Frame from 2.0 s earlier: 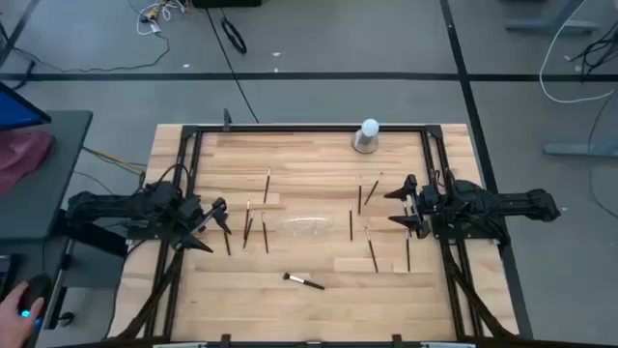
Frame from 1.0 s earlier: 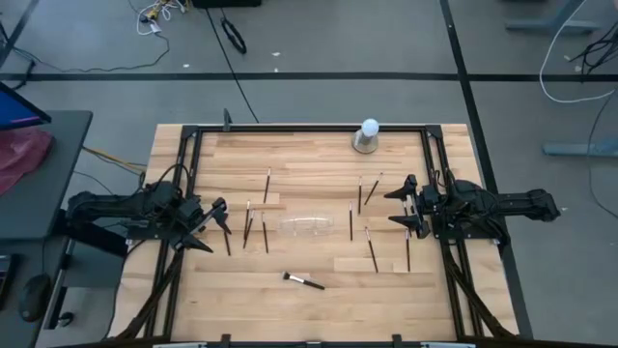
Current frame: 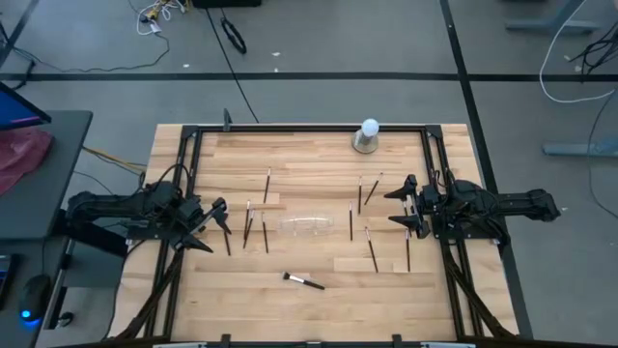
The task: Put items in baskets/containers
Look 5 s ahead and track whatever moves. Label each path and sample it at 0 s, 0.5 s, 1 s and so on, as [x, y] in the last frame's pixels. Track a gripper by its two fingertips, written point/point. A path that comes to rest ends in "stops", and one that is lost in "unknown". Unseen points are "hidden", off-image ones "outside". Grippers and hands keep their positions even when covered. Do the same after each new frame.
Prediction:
robot's right gripper: [388, 217]/[384, 197] [389, 217]/[384, 197] [398, 220]/[388, 200] [378, 215]/[373, 202] [349, 235]/[347, 219] [344, 242]/[346, 238] [355, 224]/[356, 223] [346, 217]/[354, 209] [350, 216]/[355, 211] [353, 217]/[354, 216] [355, 217]/[355, 217]

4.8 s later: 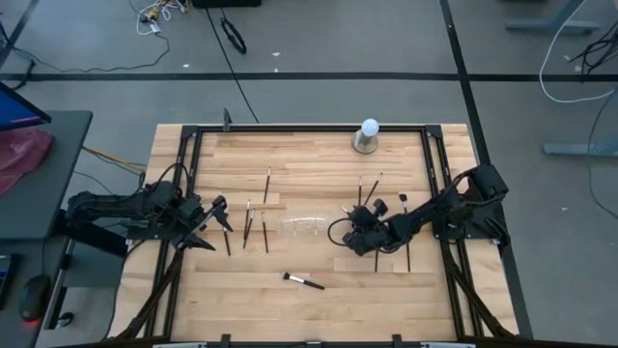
thin black makeup brush: [354, 219] [351, 222] [345, 225] [328, 232] [311, 240] [300, 244] [297, 243] [295, 241] [291, 233] [283, 216] [285, 214]
robot's left gripper: [233, 231]/[215, 250] [233, 231]/[215, 250] [241, 210]/[231, 229] [242, 191]/[240, 209] [247, 215]/[245, 222] [268, 227]/[264, 238] [287, 241]/[282, 255] [285, 245]/[285, 246] [291, 225]/[291, 226] [288, 215]/[288, 217] [289, 212]/[289, 214]
robot's right gripper: [354, 216]/[354, 216] [354, 215]/[354, 215] [340, 225]/[340, 224] [335, 230]/[335, 229] [309, 239]/[309, 239] [287, 244]/[287, 244] [287, 244]/[287, 244] [287, 245]/[287, 245] [310, 236]/[312, 229] [312, 242]/[315, 234] [312, 242]/[315, 234]

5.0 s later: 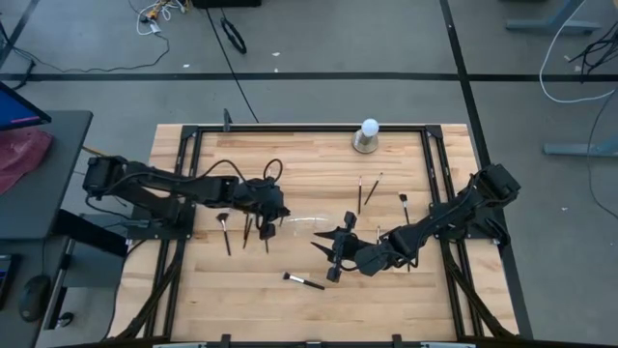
thick makeup brush with silver ferrule: [303, 281] [303, 281] [303, 281] [303, 281] [303, 281] [303, 281] [305, 281] [314, 280] [324, 280] stops
robot's left gripper: [289, 212]/[289, 214] [290, 209]/[290, 214] [290, 200]/[291, 210] [273, 235]/[273, 243] [271, 251]/[274, 258] [285, 262]/[287, 269] [287, 263]/[289, 270] [285, 267]/[287, 275] [302, 261]/[302, 269] [314, 267]/[309, 285] [329, 277]/[326, 290]
robot's right gripper: [312, 242]/[315, 234] [312, 242]/[315, 234] [312, 241]/[315, 233] [313, 246]/[315, 238] [313, 270]/[313, 259] [309, 293]/[308, 278] [317, 282]/[317, 274] [328, 277]/[328, 275] [334, 282]/[334, 280] stops

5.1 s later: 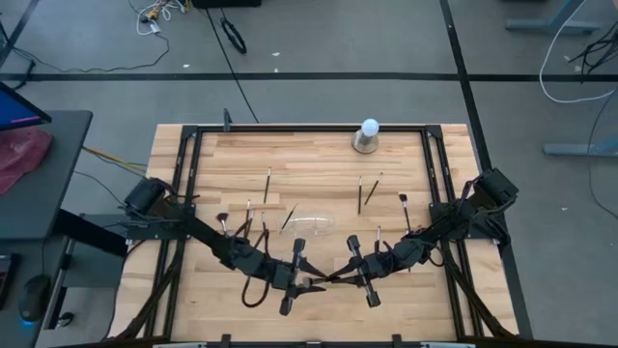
thick makeup brush with silver ferrule: [323, 280] [316, 254] [308, 228] [303, 213] hidden hidden hidden hidden hidden [301, 210] [301, 210]
robot's left gripper: [328, 280]/[326, 290] [321, 277]/[320, 281] [310, 220]/[311, 223] [301, 212]/[302, 215] [299, 211]/[300, 214] [299, 216]/[300, 219] [301, 215]/[303, 222] [306, 205]/[309, 212] [295, 234]/[297, 241] [248, 255]/[251, 262] [223, 248]/[230, 254]
robot's right gripper: [331, 282]/[331, 280] [331, 283]/[329, 277] [334, 271]/[334, 260] stops

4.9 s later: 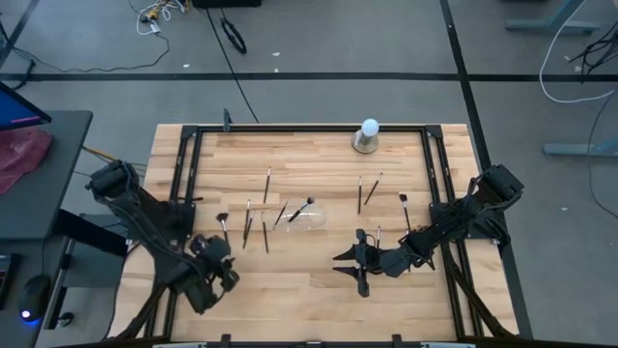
fan makeup brush: [225, 234] [225, 234] [227, 233] [226, 235] [233, 240] [260, 248] [280, 252] [290, 250] [306, 241] [323, 220] [324, 210]
robot's left gripper: [228, 252]/[233, 258] [218, 236]/[231, 242] [223, 228]/[231, 232] [226, 235]/[227, 236] [230, 237]/[231, 238] [263, 253]/[263, 255] [291, 248]/[291, 250] [294, 250]/[295, 252] [295, 250]/[297, 256] [294, 247]/[298, 262] [294, 247]/[298, 262]
robot's right gripper: [333, 268]/[333, 259] [333, 268]/[333, 259] [333, 268]/[333, 259] [332, 268]/[333, 259] [331, 267]/[331, 258] [325, 269]/[325, 260] [302, 259]/[305, 245] [300, 248]/[302, 240] [302, 244]/[303, 244] [331, 210]/[331, 210] [324, 206]/[324, 206]

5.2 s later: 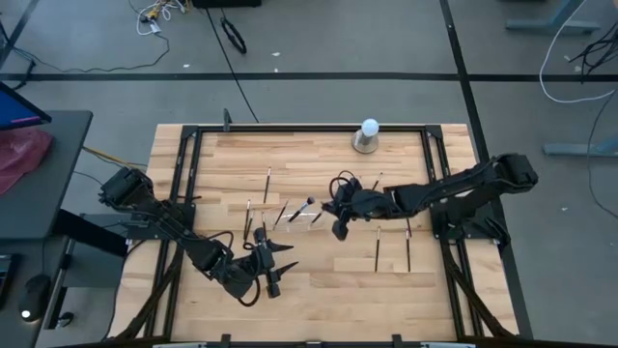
eyebrow comb brush: [407, 215] [407, 215] [407, 215] [407, 215] [407, 215] [407, 215] hidden [405, 215] [403, 215] [392, 205] [364, 239]
robot's right gripper: [323, 207]/[323, 206] [321, 206]/[322, 204] [319, 202]/[322, 197] [324, 198]/[328, 189] [375, 242]/[377, 238] [399, 221]/[410, 215] [399, 210]/[409, 207] [399, 209]/[403, 207] [399, 207]/[400, 207] [384, 197]/[384, 197] [352, 232]/[352, 231]

